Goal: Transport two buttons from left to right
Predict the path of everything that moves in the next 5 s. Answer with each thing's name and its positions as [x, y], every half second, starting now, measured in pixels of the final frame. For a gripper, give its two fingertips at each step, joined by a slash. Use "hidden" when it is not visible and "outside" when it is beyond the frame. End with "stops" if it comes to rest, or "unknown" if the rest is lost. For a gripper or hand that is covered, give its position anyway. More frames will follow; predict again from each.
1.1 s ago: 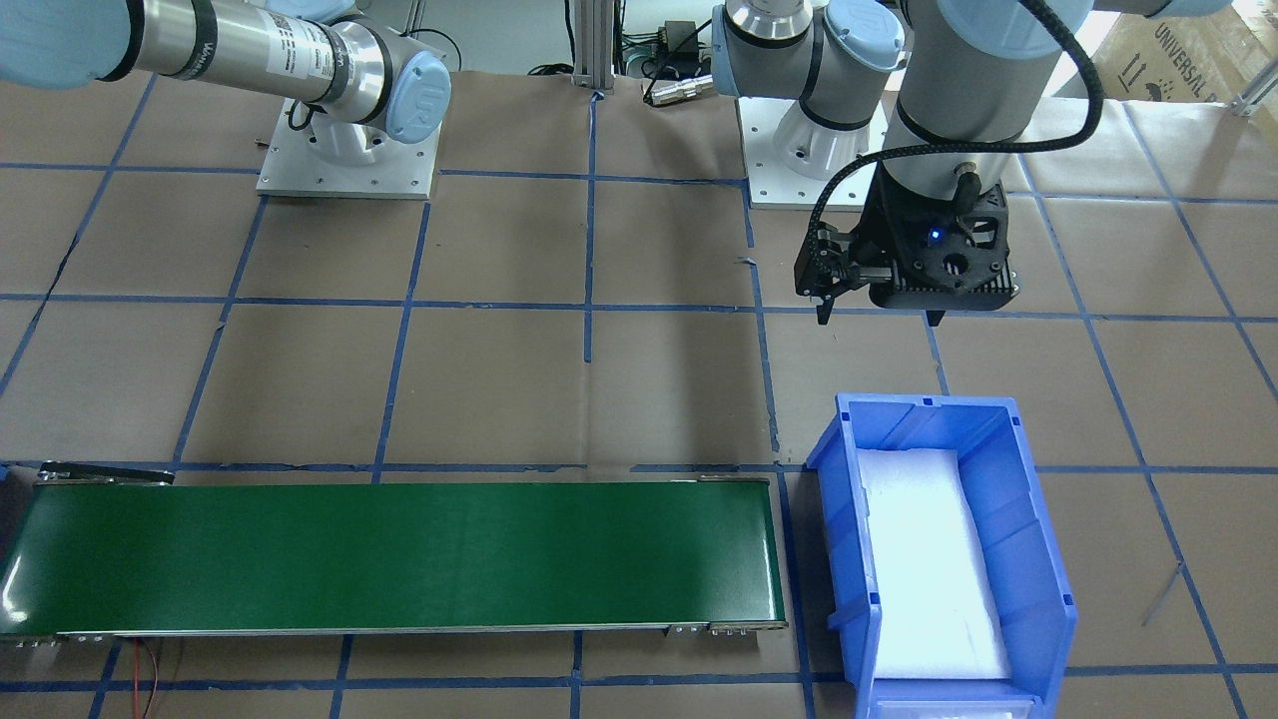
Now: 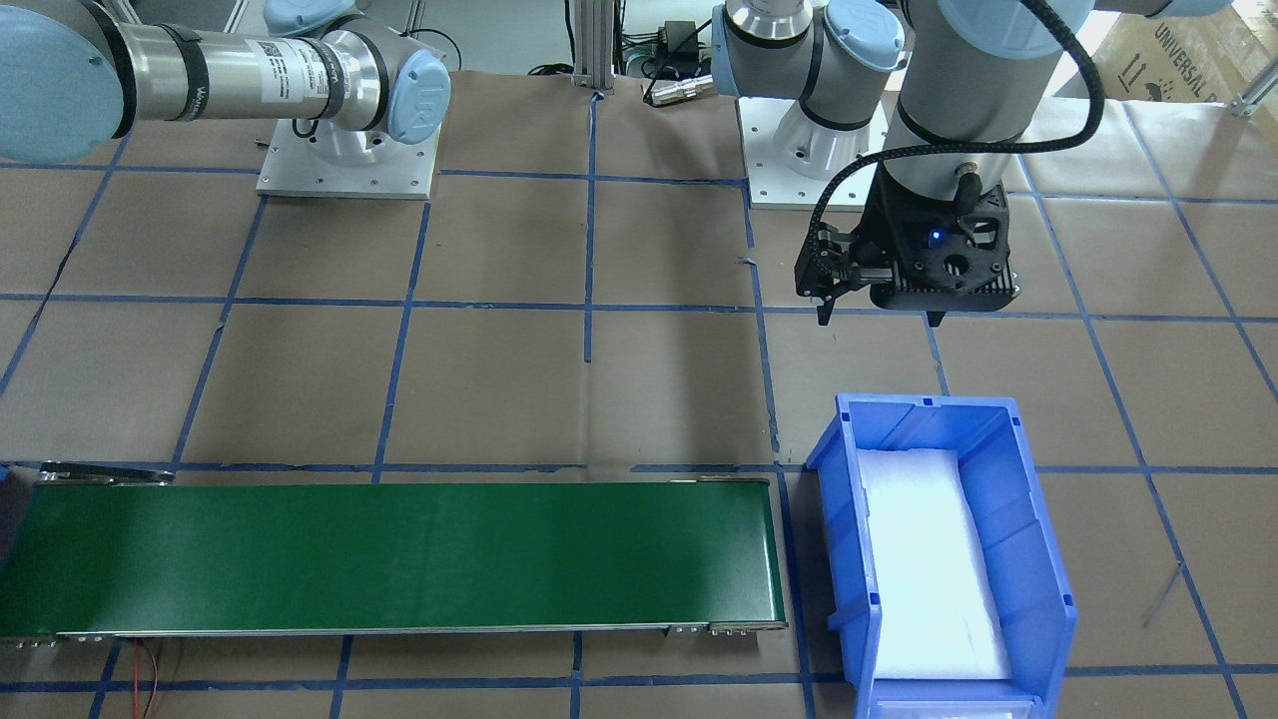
robot's left gripper: [925, 321]/[826, 320] [926, 321]/[827, 320] [925, 321]/[826, 320] [925, 321]/[826, 320] [926, 321]/[826, 320] [925, 321]/[826, 319] [925, 321]/[825, 319] [925, 321]/[825, 320] [925, 321]/[826, 320] [923, 321]/[824, 319] [912, 293]/[814, 291]
robot's right gripper: outside outside outside outside outside outside outside [147, 307]/[19, 334] [257, 168]/[148, 190] [295, 145]/[185, 153] [331, 192]/[219, 191]

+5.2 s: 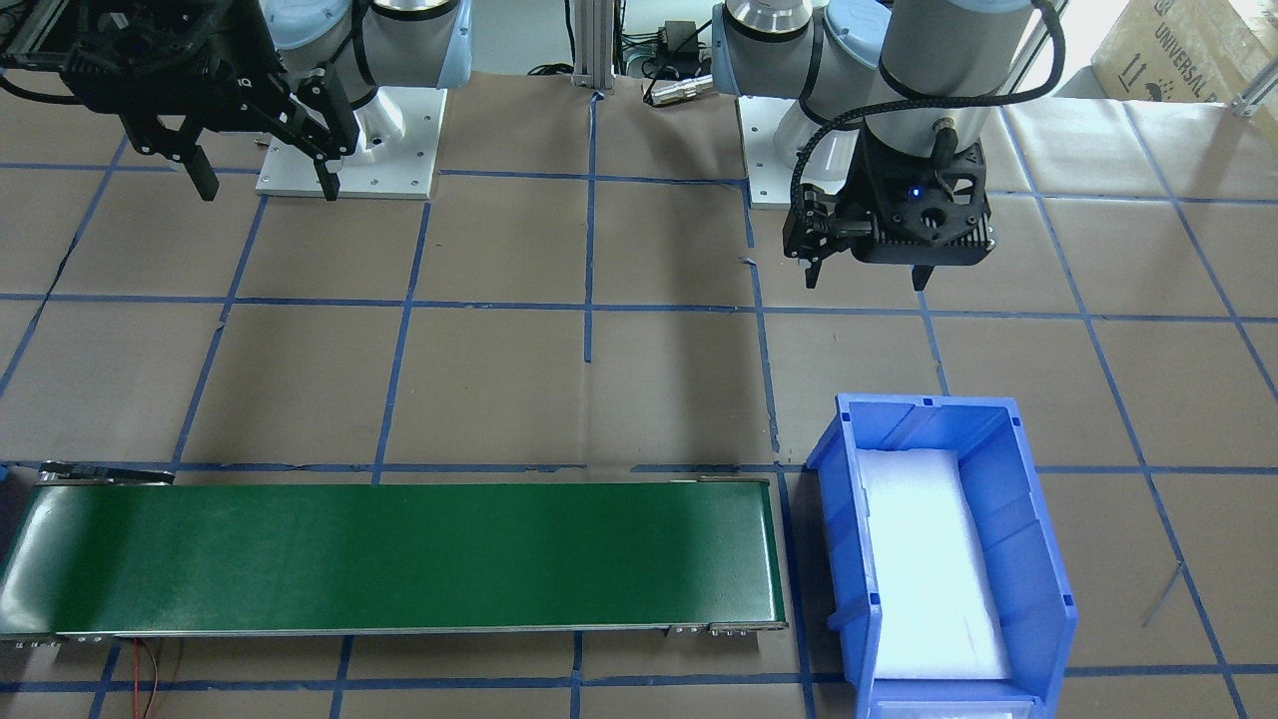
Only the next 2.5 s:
robot's left gripper: [911, 279]/[814, 277] [931, 276]/[833, 275] [956, 286]/[859, 287] [951, 292]/[854, 292] [947, 302]/[850, 301] [947, 304]/[849, 303]
robot's right gripper: [324, 198]/[208, 198] [301, 233]/[178, 234] [309, 258]/[189, 261] [317, 243]/[201, 247] [336, 230]/[224, 236] [337, 230]/[225, 237]

